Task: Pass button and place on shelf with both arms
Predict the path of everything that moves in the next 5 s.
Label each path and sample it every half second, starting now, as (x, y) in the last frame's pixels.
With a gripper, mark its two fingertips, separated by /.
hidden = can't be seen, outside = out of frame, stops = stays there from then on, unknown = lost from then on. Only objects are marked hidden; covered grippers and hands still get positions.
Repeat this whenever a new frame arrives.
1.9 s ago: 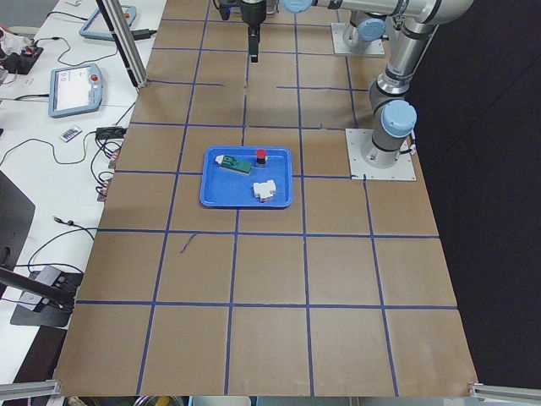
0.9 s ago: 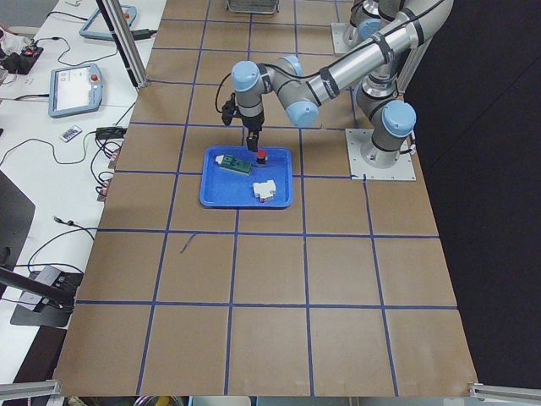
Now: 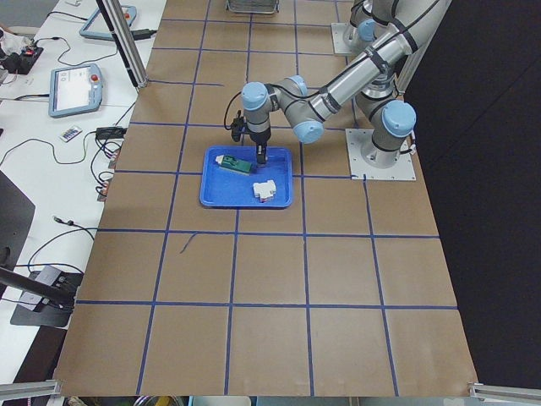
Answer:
left gripper: (261, 163)/(261, 155) (260, 159)/(260, 152) (259, 156)/(259, 150) (257, 146)/(257, 142) (253, 93)/(253, 89) (248, 39)/(248, 36) (250, 22)/(250, 19) (254, 14)/(254, 11) (258, 6)/(258, 2) stops

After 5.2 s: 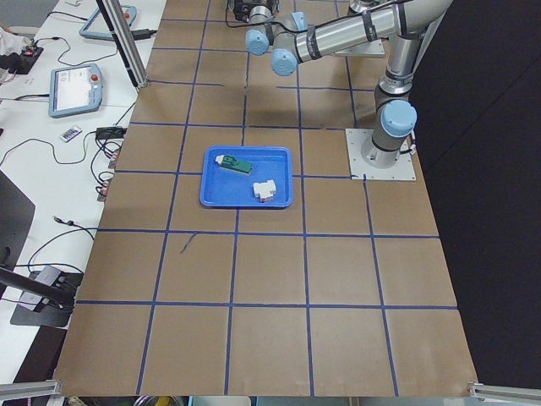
left gripper: (259, 5)/(259, 2) (259, 6)/(259, 1) (259, 7)/(259, 1) outside outside outside (241, 52)/(242, 45) (242, 53)/(243, 46) (245, 55)/(245, 48) (247, 57)/(247, 50) (249, 57)/(249, 50)

